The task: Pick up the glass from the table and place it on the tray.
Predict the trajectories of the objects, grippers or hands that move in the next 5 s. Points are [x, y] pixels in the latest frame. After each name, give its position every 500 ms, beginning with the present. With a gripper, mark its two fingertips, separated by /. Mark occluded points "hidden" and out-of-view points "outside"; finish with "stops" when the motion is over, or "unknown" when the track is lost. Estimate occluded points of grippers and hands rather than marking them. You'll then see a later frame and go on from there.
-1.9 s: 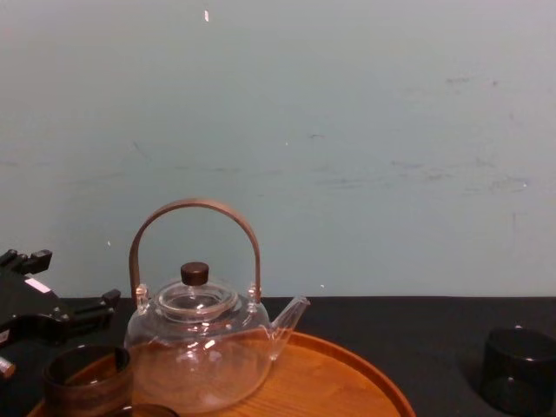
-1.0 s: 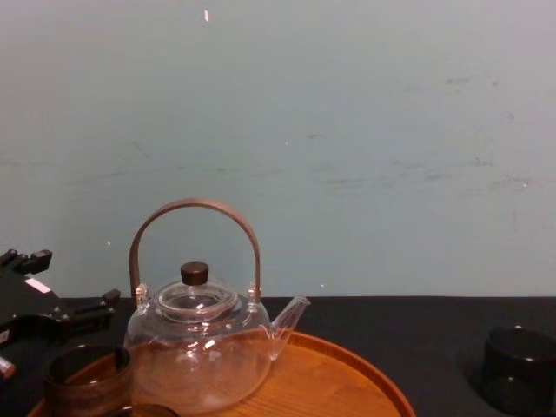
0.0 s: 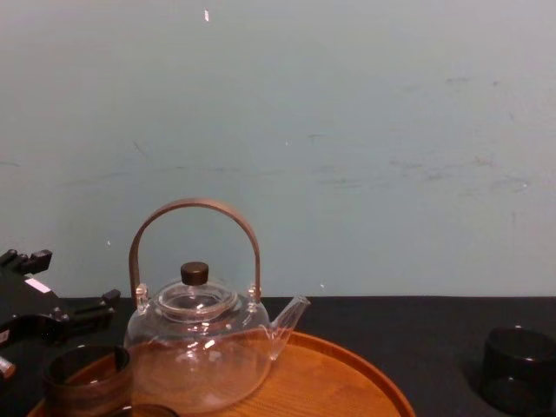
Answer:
dark tinted glass cup: hidden hidden [549, 398] [505, 336] [433, 360] [361, 384] [302, 406] [299, 415] [298, 415] hidden hidden
right gripper: outside outside [539, 401]/[554, 356] [492, 333]/[526, 288] [415, 363]/[451, 313] [339, 393]/[375, 337] [277, 415]/[313, 366] [273, 415]/[307, 403] [272, 415]/[307, 415] stops

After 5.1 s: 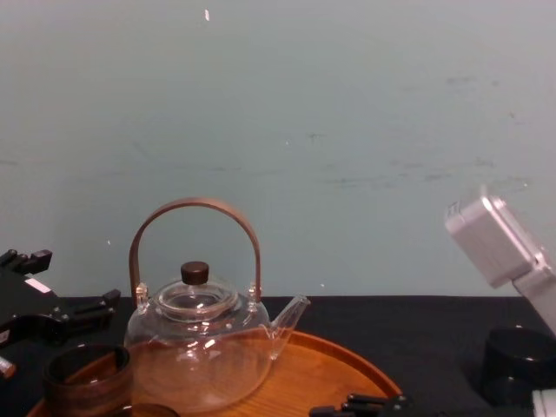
right gripper: [270, 415]/[311, 415] [275, 415]/[318, 415] [308, 415]/[349, 413] [400, 407]/[433, 413] [485, 391]/[516, 393] [513, 386]/[554, 334] [530, 382]/[554, 330] [542, 385]/[554, 332] [534, 384]/[554, 331] [513, 383]/[554, 331] [494, 384]/[550, 336]

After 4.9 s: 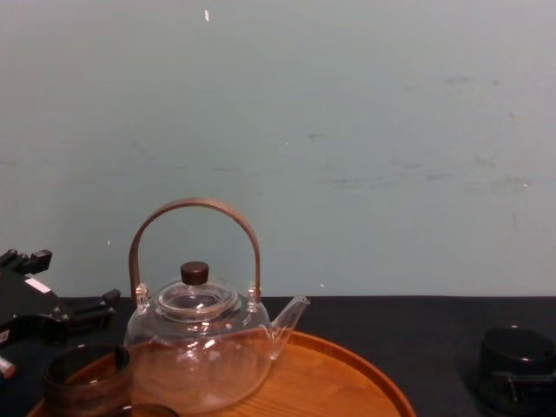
dark tinted glass cup: [516, 370] [512, 370] [508, 371] [506, 371] [507, 366] [493, 313] [413, 298] [348, 318] [328, 355] [328, 374] [331, 385]
right gripper: [495, 385]/[553, 334] [487, 381]/[541, 342] [479, 377]/[529, 349] [476, 375]/[525, 352] [477, 369]/[526, 346] [462, 316]/[510, 289] [389, 304]/[430, 271] [323, 326]/[365, 290] [302, 364]/[344, 327] [301, 385]/[342, 345] [304, 397]/[345, 357]

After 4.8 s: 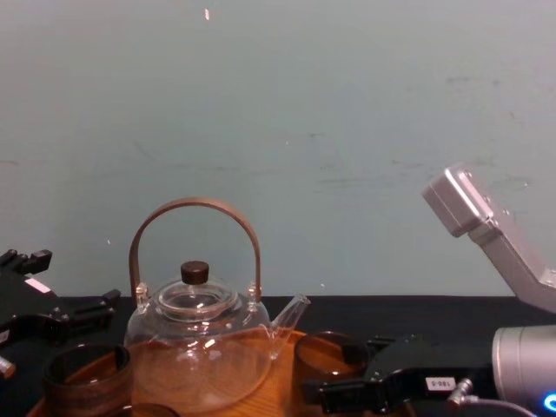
right gripper: [303, 394]/[344, 354] [306, 402]/[347, 361] [305, 404]/[348, 360] [305, 405]/[349, 360] [324, 409]/[369, 365] [382, 400]/[422, 355] [446, 337]/[489, 304] [510, 275]/[554, 252] [518, 279]/[554, 256] [523, 281]/[554, 258] [523, 281]/[554, 258]

